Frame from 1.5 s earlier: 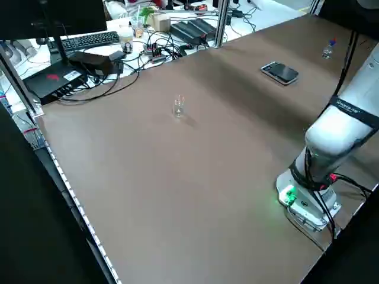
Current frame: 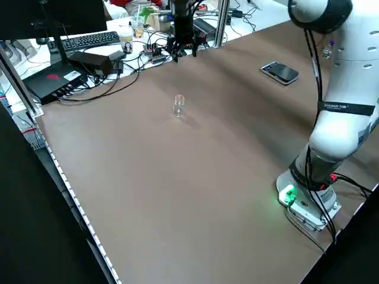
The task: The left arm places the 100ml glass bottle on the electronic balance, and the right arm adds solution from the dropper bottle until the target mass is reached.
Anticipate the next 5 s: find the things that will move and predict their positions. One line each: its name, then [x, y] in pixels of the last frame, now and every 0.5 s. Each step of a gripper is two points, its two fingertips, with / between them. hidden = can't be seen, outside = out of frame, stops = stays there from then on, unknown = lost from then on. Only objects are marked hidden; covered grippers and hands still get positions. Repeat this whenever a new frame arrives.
clear glass bottle: [178, 106] [178, 106] [178, 106] [178, 106] [178, 106] [178, 106] [178, 106] [180, 105] [200, 88] [221, 71] [243, 61]
left gripper: [176, 62]/[195, 56] [174, 79]/[192, 73] [171, 96]/[189, 89] [172, 103]/[187, 97] [174, 104]/[186, 99] [174, 104]/[186, 100] [174, 104]/[185, 100] [176, 103]/[186, 99] [198, 85]/[206, 81] [219, 67]/[225, 63] [242, 55]/[246, 52]

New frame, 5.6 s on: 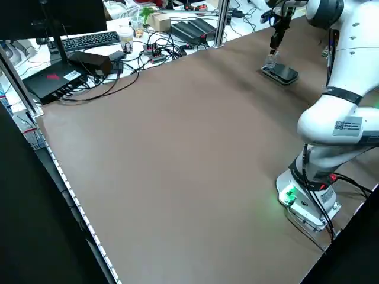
clear glass bottle: [271, 61] [279, 64] [281, 65] [282, 66] stops
glass dropper with red bulb: hidden [330, 46] [330, 46] [330, 46] [330, 46] [331, 44] [332, 43] [334, 38] [337, 32] [340, 27] [340, 22]
left gripper: [271, 54]/[274, 51] [280, 59]/[283, 55] [282, 61]/[284, 56] [283, 61]/[286, 57] [285, 62]/[287, 58] [273, 46]/[278, 39] [262, 29]/[269, 20] [242, 27]/[253, 19] [222, 24]/[237, 18] [204, 22]/[222, 17] [203, 22]/[222, 17]
right gripper: [332, 37]/[339, 40] [332, 38]/[338, 41] [332, 38]/[338, 41] [332, 38]/[337, 40] [332, 38]/[336, 40] [333, 37]/[337, 39] [334, 35]/[338, 37] [337, 30]/[341, 31] [340, 24]/[344, 26] [342, 18]/[346, 20] [342, 14]/[346, 15]

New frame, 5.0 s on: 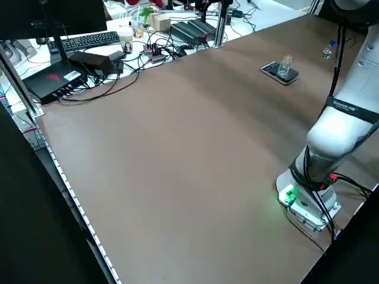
glass dropper with red bulb: [340, 22] [337, 22] [335, 22] [332, 22] [330, 22] [328, 22] [324, 22] [321, 21] [315, 24] [309, 27] [304, 31]
right gripper: [342, 14]/[346, 15] [339, 14]/[344, 15] [337, 14]/[341, 15] [334, 14]/[338, 15] [332, 14]/[336, 15] [329, 14]/[334, 15] [326, 13]/[330, 15] [323, 13]/[327, 15] [317, 15]/[322, 17] [312, 18]/[316, 20] [307, 22]/[311, 23]

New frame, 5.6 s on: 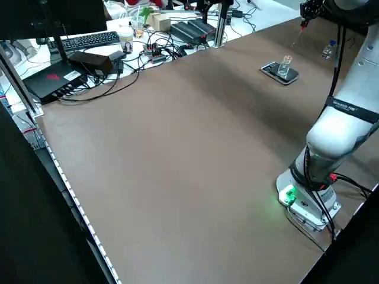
glass dropper with red bulb: [298, 35] [297, 39] [295, 43] [294, 46] [294, 46] [294, 46] [294, 46] [294, 46] [294, 46] [294, 44] [294, 41]
right gripper: [301, 26]/[305, 28] [299, 30]/[303, 32] [298, 34]/[302, 36] [297, 37]/[301, 39] [297, 38]/[300, 39] [297, 38]/[300, 40] [297, 38]/[300, 40] [297, 38]/[300, 40] [296, 38]/[300, 39] [296, 37]/[300, 38] [296, 33]/[300, 35]

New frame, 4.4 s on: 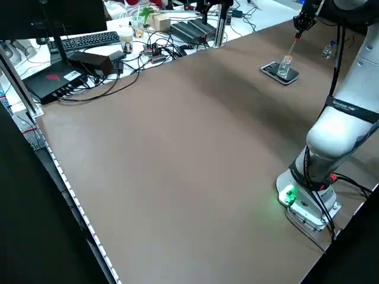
glass dropper with red bulb: [294, 45] [294, 42] [294, 39] [299, 33] [304, 27] [310, 22] [322, 18] [333, 16] [336, 21] [339, 26] [338, 27]
right gripper: [296, 37]/[300, 38] [296, 34]/[300, 35] [297, 31]/[301, 33] [302, 25]/[306, 26] [306, 19]/[311, 20] [313, 13]/[317, 15] [324, 10]/[328, 11] [335, 7]/[340, 9] [338, 12]/[343, 14] [342, 17]/[346, 19] [341, 18]/[345, 20]

